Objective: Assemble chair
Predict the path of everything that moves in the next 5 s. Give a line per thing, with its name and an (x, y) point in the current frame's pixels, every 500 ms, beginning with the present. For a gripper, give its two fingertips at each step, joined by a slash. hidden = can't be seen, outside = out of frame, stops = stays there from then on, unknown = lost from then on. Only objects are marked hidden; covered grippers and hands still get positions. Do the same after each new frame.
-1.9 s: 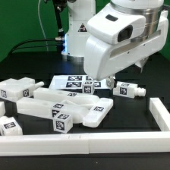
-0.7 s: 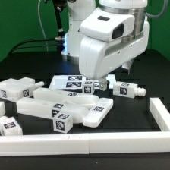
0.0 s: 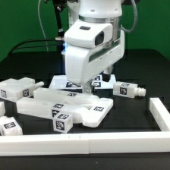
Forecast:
white chair backrest: (67, 107) (67, 107) (67, 107) (67, 107) (67, 104) (67, 102) (66, 98) (61, 96) (58, 96) (57, 95) (56, 95)
white chair seat with pegs: (17, 89) (17, 89) (17, 89) (17, 89) (17, 89) (17, 89) (17, 89) (14, 87) (12, 86) stops
white cube nut: (88, 88) (88, 88) (88, 88) (88, 88) (88, 88) (88, 88) (88, 88) (83, 86) (79, 85) (78, 85) (77, 84)
gripper: (92, 92)/(105, 82) (84, 92)/(97, 82) (69, 94)/(83, 84) (58, 100)/(72, 90) (63, 97)/(69, 93) (60, 92)/(63, 88) (58, 92)/(61, 88) (50, 90)/(51, 86) (50, 90)/(51, 85) (47, 90)/(48, 86) (44, 88)/(48, 78)

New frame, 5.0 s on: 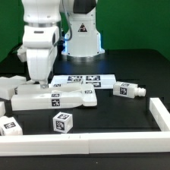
gripper: (44, 88)/(48, 78) (44, 84)/(48, 74) (39, 75)/(40, 66) (38, 74)/(38, 65) (29, 70)/(20, 63) (27, 72)/(14, 65) (26, 77)/(13, 69) (28, 81)/(14, 74) (25, 81)/(14, 74) (20, 78)/(18, 77) (19, 77)/(19, 77)

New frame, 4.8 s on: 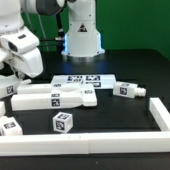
gripper: (19, 77)/(19, 77) (17, 74)/(15, 73) (21, 75)/(8, 67) (21, 76)/(8, 69) (24, 76)/(11, 70) (21, 77)/(8, 71) (23, 81)/(10, 74) (21, 80)/(11, 74) (15, 77)/(14, 76) (15, 77)/(15, 77) (15, 74)/(7, 69)

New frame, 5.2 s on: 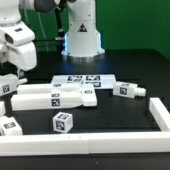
white chair seat with pegs: (7, 84) (7, 84) (7, 84) (7, 84) (7, 84) (6, 84) (6, 84) (4, 82) stops
gripper: (17, 75)/(6, 69) (13, 74)/outside (14, 76)/(3, 69) (15, 77)/(3, 70) (19, 80)/(8, 74) (17, 80)/(6, 74) (14, 79)/(4, 73) (9, 77)/(6, 75) (9, 76)/(9, 76) (11, 76)/(10, 75) (21, 79)/(12, 73)

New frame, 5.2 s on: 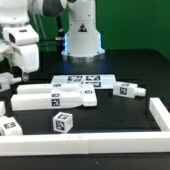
white chair seat with pegs: (3, 82) (3, 82) (3, 82) (4, 81) (10, 78) (17, 76) (20, 78) (29, 71) (42, 66) (52, 70) (86, 108)
white cube nut: (63, 122) (63, 122) (63, 122) (63, 122) (63, 122) (63, 122) (63, 122) (63, 122) (63, 122) (63, 122) (55, 123)
gripper: (23, 80)/(15, 73) (25, 83)/(16, 76) (22, 81)/(19, 78) (21, 80)/(20, 79) (32, 67)/(32, 66) (39, 62)/(39, 61) (41, 65)/(41, 65) (45, 48)/(46, 47) (65, 52)/(67, 52) (66, 57)/(68, 57) (86, 45)/(89, 45)

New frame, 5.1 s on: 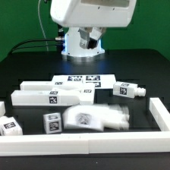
white chair seat with pegs: (94, 118) (120, 116) stops
white cube nut: (53, 123) (48, 124) stops
gripper: (87, 48)/(89, 48) (87, 49)/(89, 49) (99, 66)/(111, 60) (108, 70)/(118, 62) (125, 75)/(128, 66) (130, 92)/(132, 80) (137, 97)/(136, 85) (138, 109)/(135, 96) (138, 116)/(136, 102) (137, 116)/(136, 106) (137, 115)/(136, 107)

